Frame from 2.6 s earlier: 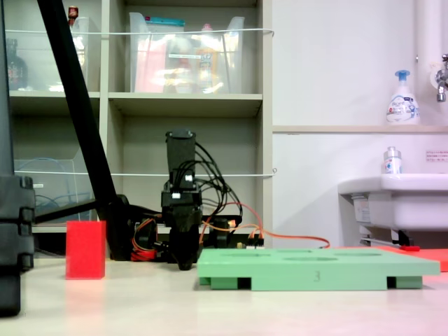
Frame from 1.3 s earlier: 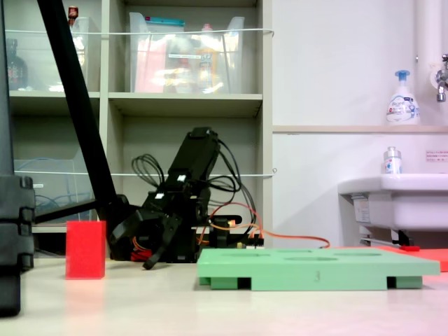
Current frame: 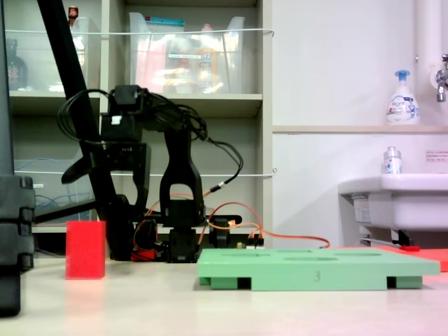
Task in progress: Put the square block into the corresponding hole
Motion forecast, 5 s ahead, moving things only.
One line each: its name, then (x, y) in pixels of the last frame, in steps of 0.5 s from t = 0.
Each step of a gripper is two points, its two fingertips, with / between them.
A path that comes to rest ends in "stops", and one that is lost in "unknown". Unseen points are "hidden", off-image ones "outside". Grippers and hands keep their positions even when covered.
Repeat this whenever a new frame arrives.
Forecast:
red square block: (85, 250) (85, 250) (87, 250) (93, 249) (99, 246) (116, 238) (189, 198) (282, 210) (304, 219) (306, 221) (300, 221)
black robot gripper: (64, 181)/(139, 214) (49, 203)/(129, 239) (39, 226)/(120, 258) (55, 247)/(117, 257) (76, 244)/(123, 249) (93, 237)/(139, 240) (167, 202)/(212, 200) (261, 212)/(302, 209) (283, 221)/(323, 219) (286, 223)/(325, 221) (280, 223)/(319, 222)

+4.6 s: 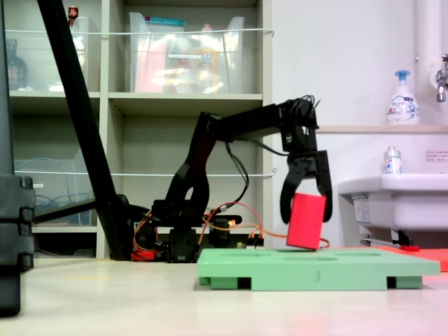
red square block: (307, 221) (298, 221) (294, 228) (299, 239) (297, 242) (296, 246) stops
black robot gripper: (286, 223)/(326, 221) (278, 223)/(317, 222) (276, 228)/(314, 230) (281, 238)/(319, 241) (266, 186)/(292, 188) (252, 135)/(264, 135) (221, 148)/(225, 149) (186, 208)/(189, 210) (184, 267)/(187, 268) stops

